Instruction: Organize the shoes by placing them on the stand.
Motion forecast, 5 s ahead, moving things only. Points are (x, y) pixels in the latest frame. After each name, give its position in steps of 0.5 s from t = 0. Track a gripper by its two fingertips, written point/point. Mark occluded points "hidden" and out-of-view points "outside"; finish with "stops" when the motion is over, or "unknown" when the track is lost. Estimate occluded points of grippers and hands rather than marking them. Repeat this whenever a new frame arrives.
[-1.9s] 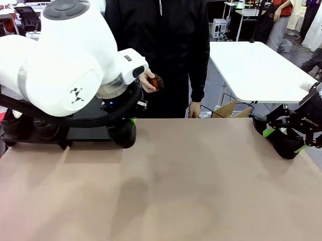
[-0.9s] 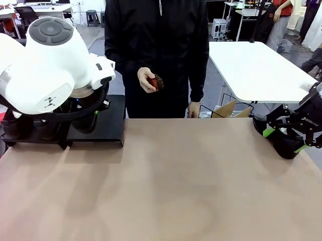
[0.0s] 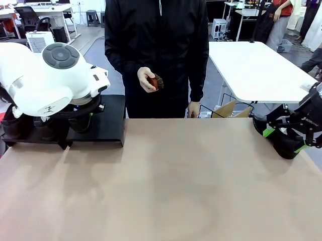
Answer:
robot's left gripper: (91, 113)/(90, 112) (90, 116)/(88, 116) (88, 118)/(86, 117) (92, 116)/(80, 112) (95, 110)/(76, 106) (95, 113)/(77, 109) (122, 106)/(104, 98) (146, 112)/(125, 104) (144, 130)/(124, 122) (145, 127)/(125, 119) (145, 127)/(125, 119)
robot's right gripper: (294, 150)/(265, 135) (294, 150)/(265, 135) (294, 150)/(265, 135) (294, 150)/(265, 135) (294, 150)/(265, 135) (294, 150)/(265, 135) (293, 150)/(265, 135) (293, 150)/(265, 135) (301, 143)/(271, 134) (302, 141)/(272, 133) (286, 126)/(260, 125)

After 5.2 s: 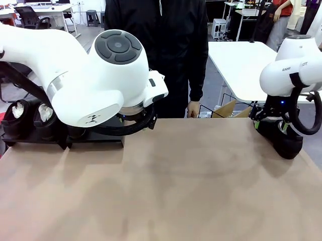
black leather shoe: (279, 136) (279, 136) (279, 136) (279, 136) (278, 136) (278, 135) (274, 134) (269, 135) (259, 145) (230, 164) (212, 175)
robot's right gripper: (282, 129)/(257, 127) (285, 128)/(260, 126) (283, 133)/(260, 133) (283, 137)/(262, 138) (278, 140)/(268, 140) (276, 140)/(275, 140) (271, 132)/(270, 132) (261, 139)/(260, 139) (257, 140)/(256, 140) (221, 167)/(220, 166) (200, 187)/(199, 187)

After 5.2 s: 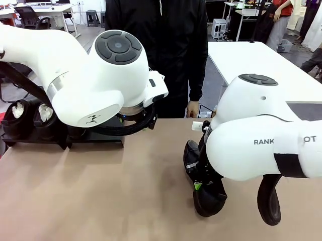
robot's left gripper: (145, 127)/(125, 119) (145, 127)/(125, 119) (145, 127)/(125, 119) (145, 127)/(125, 119) (145, 127)/(125, 119) (146, 128)/(126, 120) (175, 158)/(150, 157) (179, 163)/(154, 164) (195, 194)/(172, 203) (204, 187)/(181, 195) (206, 189)/(183, 193)
robot's right gripper: (198, 187)/(197, 187) (198, 192)/(195, 192) (206, 184)/(189, 182) (216, 182)/(187, 175) (213, 183)/(185, 176) (231, 168)/(203, 160) (302, 156)/(273, 139) stops

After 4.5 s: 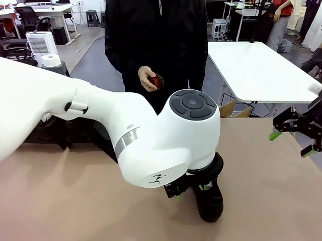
black leather shoe: (203, 186) (203, 186) (203, 186) (203, 186) (205, 188) (172, 164) (167, 165) (138, 134) (119, 119) (113, 115) (111, 110)
robot's left gripper: (204, 187)/(181, 195) (206, 189)/(183, 193) (204, 192)/(187, 195) (196, 197)/(194, 198) (198, 198)/(197, 198) (163, 172)/(161, 171) (155, 168)/(153, 168) (127, 138)/(126, 138) (104, 123)/(103, 123) (103, 123)/(102, 123) (101, 119)/(100, 119)

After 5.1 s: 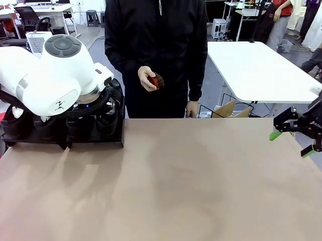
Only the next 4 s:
robot's left gripper: (100, 117)/(99, 117) (101, 116)/(100, 116) (103, 118)/(102, 118) (102, 119)/(101, 119) (104, 115)/(94, 115) (108, 107)/(88, 106) stops

